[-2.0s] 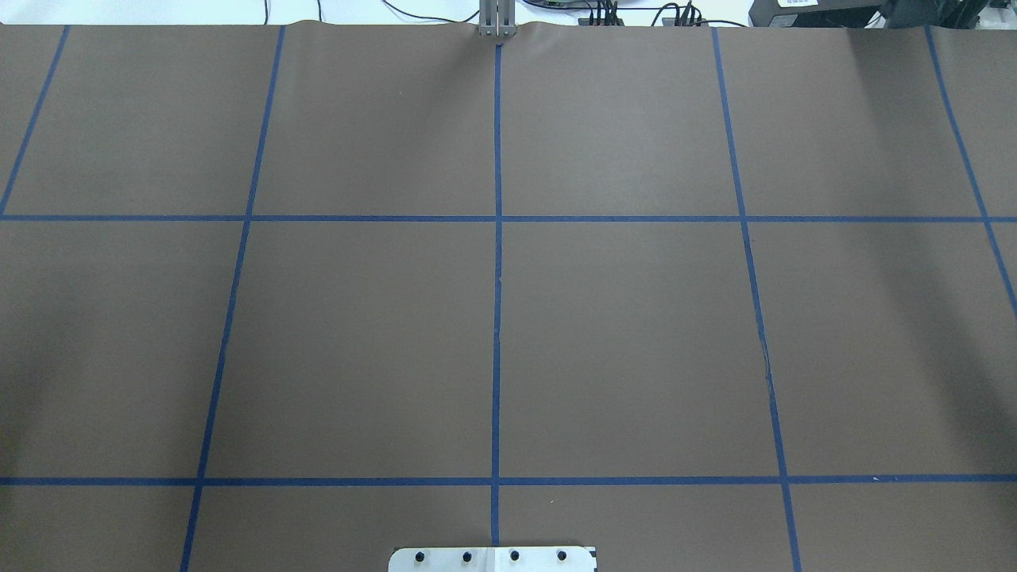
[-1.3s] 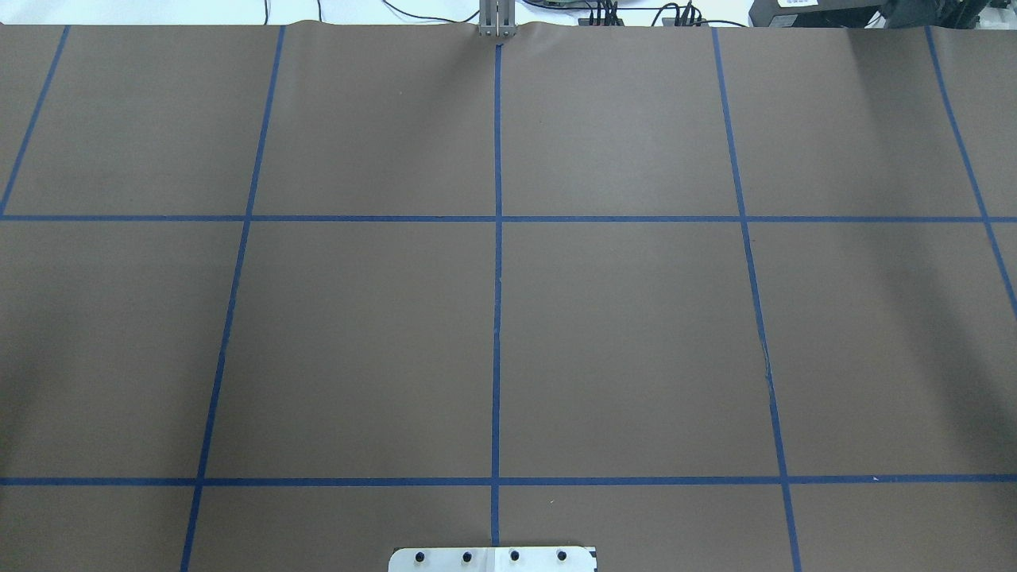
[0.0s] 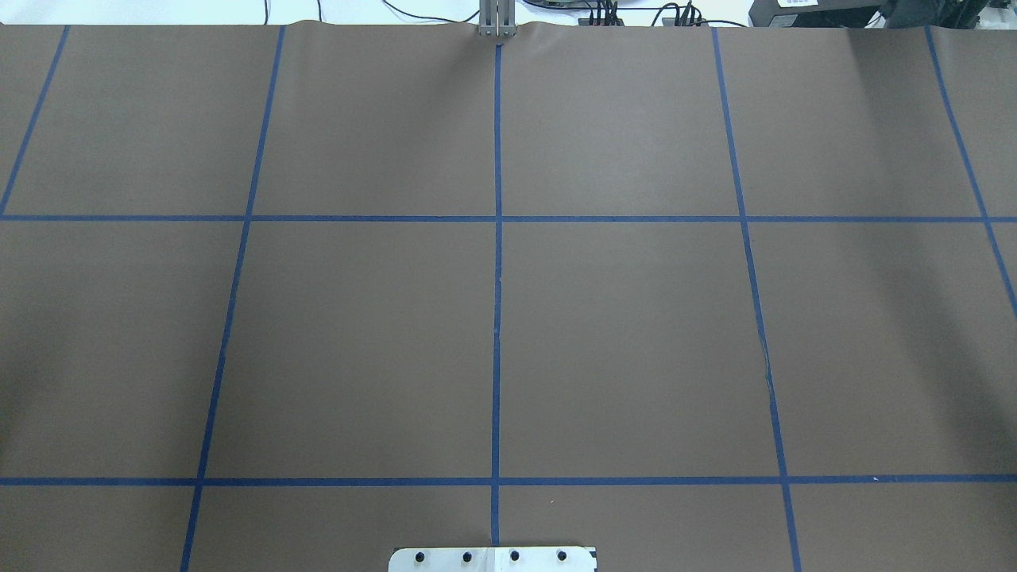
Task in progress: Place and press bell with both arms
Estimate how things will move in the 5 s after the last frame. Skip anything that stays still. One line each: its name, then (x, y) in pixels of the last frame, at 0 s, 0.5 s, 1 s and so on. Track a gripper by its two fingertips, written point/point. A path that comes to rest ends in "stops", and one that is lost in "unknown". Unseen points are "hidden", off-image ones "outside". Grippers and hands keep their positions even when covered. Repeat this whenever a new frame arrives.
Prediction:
light blue call bell: hidden hidden hidden hidden hidden hidden (102, 325) (228, 278) (334, 258) (396, 264) (459, 269)
robot's left gripper: outside outside outside outside outside outside/(27, 413) (84, 328)/(126, 329) (215, 278)/(262, 280) (317, 258)/(365, 258) (420, 255)/(463, 253) (456, 274)/(496, 267)

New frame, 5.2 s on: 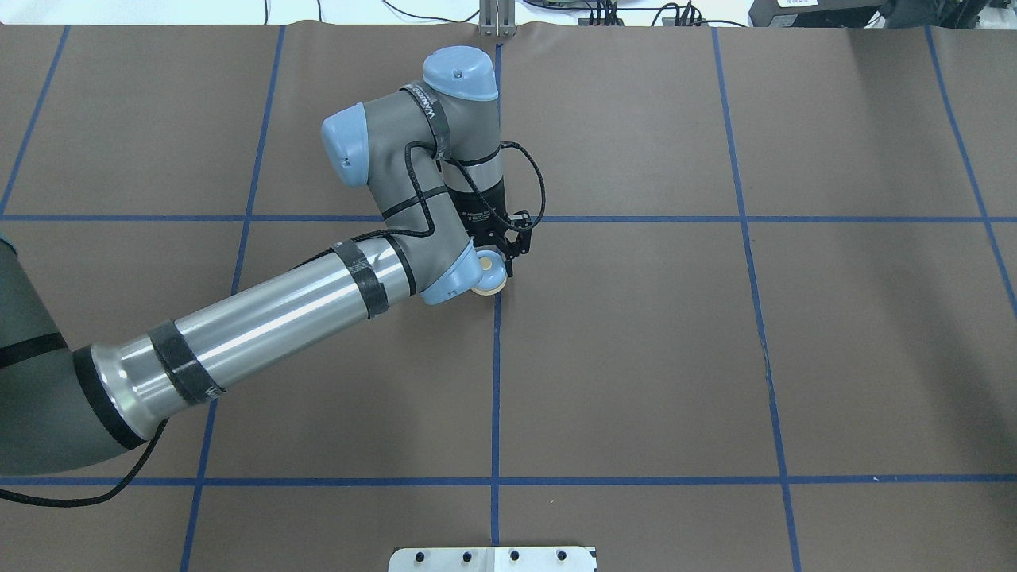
light blue call bell: (486, 272) (497, 285) (502, 294) stops
robot's left gripper: (466, 280)/(506, 274) (478, 293)/(518, 286) (481, 302)/(521, 295) (480, 303)/(520, 296) (478, 301)/(517, 293) (469, 296)/(524, 284) (464, 265)/(523, 251) (349, 258)/(413, 244) (205, 272)/(270, 263) (159, 273)/(225, 266) (124, 270)/(191, 264)
robot's right gripper: outside outside outside outside outside outside outside (912, 216)/(966, 209) (642, 251)/(700, 260) (530, 278)/(560, 285) (500, 280)/(500, 280)

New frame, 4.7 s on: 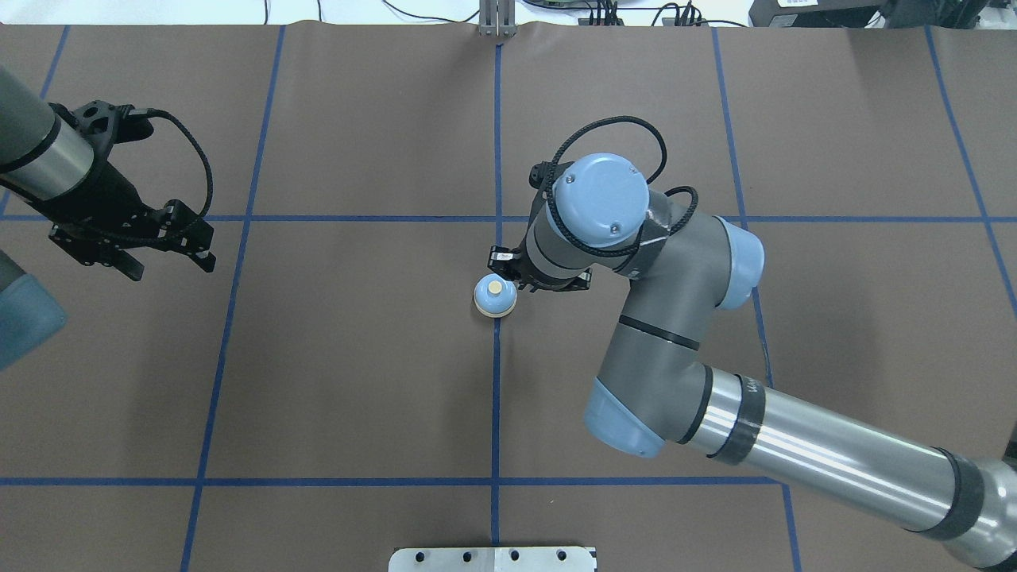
robot's left gripper: (145, 273)/(211, 265) (121, 269)/(189, 263) (120, 271)/(187, 265) (119, 271)/(187, 265) (112, 268)/(179, 265) (16, 258)/(81, 264) outside outside outside outside outside
robot's right gripper: (519, 280)/(535, 284) (496, 282)/(496, 282) (497, 292)/(497, 292) (490, 281)/(490, 281) (615, 235)/(615, 235) (846, 196)/(846, 196) outside outside outside outside outside

